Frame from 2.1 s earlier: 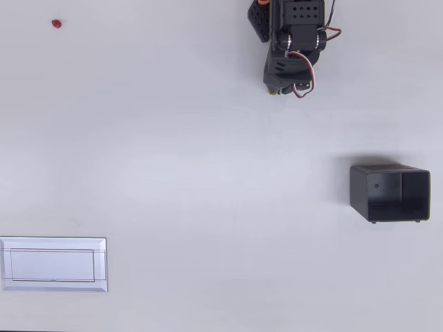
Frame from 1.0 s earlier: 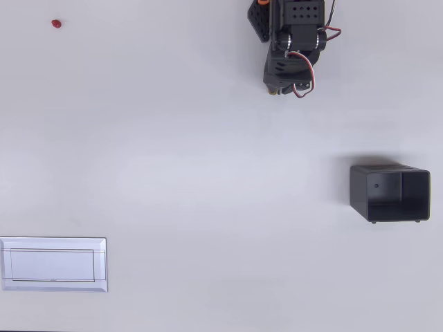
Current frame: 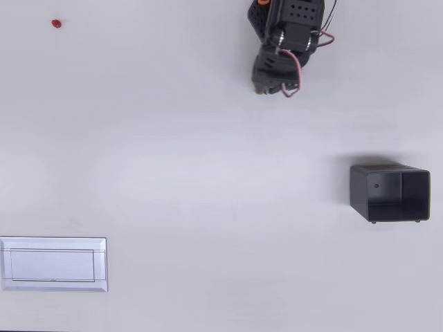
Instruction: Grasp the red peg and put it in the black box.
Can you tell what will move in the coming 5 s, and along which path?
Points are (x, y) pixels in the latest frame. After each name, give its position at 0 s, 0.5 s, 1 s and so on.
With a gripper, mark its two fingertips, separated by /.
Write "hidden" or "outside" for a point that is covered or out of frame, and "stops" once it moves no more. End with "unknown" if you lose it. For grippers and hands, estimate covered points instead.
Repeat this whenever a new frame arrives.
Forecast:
black robot gripper: (260, 93)/(266, 93) (204, 59)/(208, 64) (163, 39)/(165, 46) (149, 23)/(149, 37) (122, 18)/(122, 33) (103, 13)/(102, 32) (88, 12)/(87, 33) (77, 15)/(76, 36) (68, 15)/(67, 36) (60, 16)/(59, 36) (57, 15)/(56, 40)

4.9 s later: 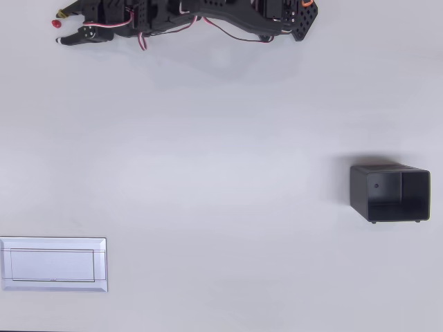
red peg: (56, 24) (56, 24) (56, 24) (58, 24) (65, 27) (72, 30) (100, 78) (179, 156) (281, 201) (364, 204) (395, 198)
black robot gripper: (57, 15)/(57, 40) (53, 16)/(53, 41) (53, 16)/(53, 41) (56, 17)/(55, 40) (63, 21)/(63, 38) (71, 25)/(71, 37) (97, 73)/(100, 84) (173, 153)/(183, 162) (273, 201)/(287, 203) (356, 207)/(370, 203) (389, 205)/(404, 198)

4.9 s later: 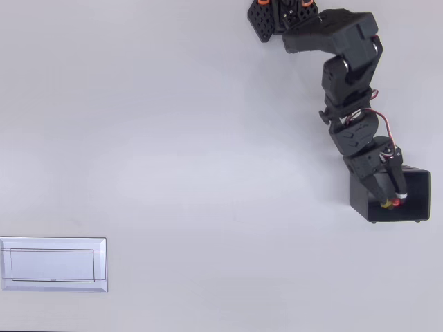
red peg: (395, 202) (392, 184) (392, 178) stops
black robot gripper: (388, 205)/(401, 200) (397, 201)/(415, 192) (389, 207)/(410, 197) (324, 182)/(334, 179) (284, 121)/(290, 120) (275, 98)/(280, 96) stops

